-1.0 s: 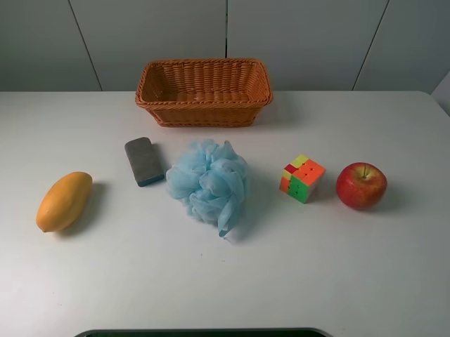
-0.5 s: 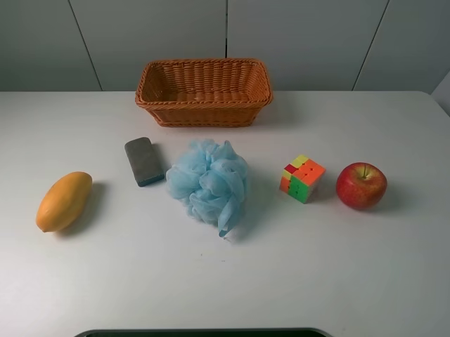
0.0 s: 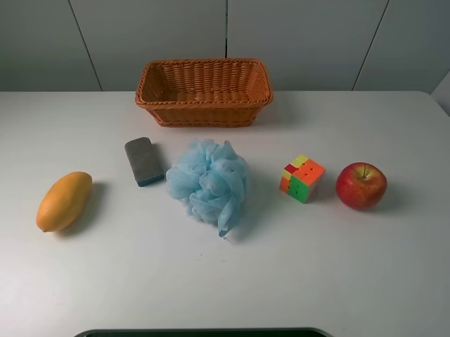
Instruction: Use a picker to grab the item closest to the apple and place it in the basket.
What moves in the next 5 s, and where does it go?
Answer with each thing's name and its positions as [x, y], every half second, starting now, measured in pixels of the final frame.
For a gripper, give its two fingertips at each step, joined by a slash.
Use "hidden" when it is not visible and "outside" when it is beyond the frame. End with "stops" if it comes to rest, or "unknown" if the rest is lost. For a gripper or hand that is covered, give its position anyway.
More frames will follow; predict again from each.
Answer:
multicolored puzzle cube: [302, 179] [302, 179] [302, 179] [302, 179] [302, 179] [302, 179] [300, 180] [300, 174] [302, 142] [285, 62] [250, 36]
black robot gripper: outside [418, 155]/[448, 137] [375, 165]/[405, 144] [332, 174]/[362, 151] [290, 184]/[319, 159] [287, 196]/[317, 169] [287, 202]/[312, 178] [292, 192]/[310, 173] [291, 159]/[312, 141] [272, 79]/[298, 63] [237, 51]/[263, 41]

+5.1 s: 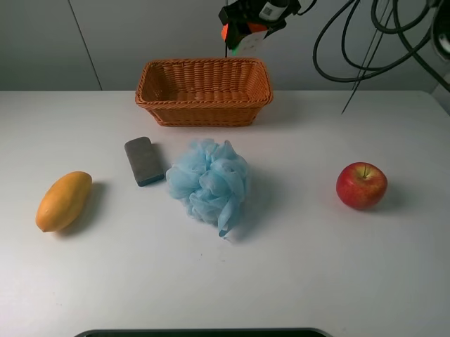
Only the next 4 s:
multicolored puzzle cube: [244, 34] [229, 53] [225, 61] [203, 89] [201, 96] stops
black robot gripper: [231, 48]/[257, 39] [217, 63]/[240, 57] [213, 71]/[236, 65] [205, 74]/[242, 69] [212, 65]/[251, 60] [251, 17]/[301, 9] [359, 20]/[429, 1] outside outside

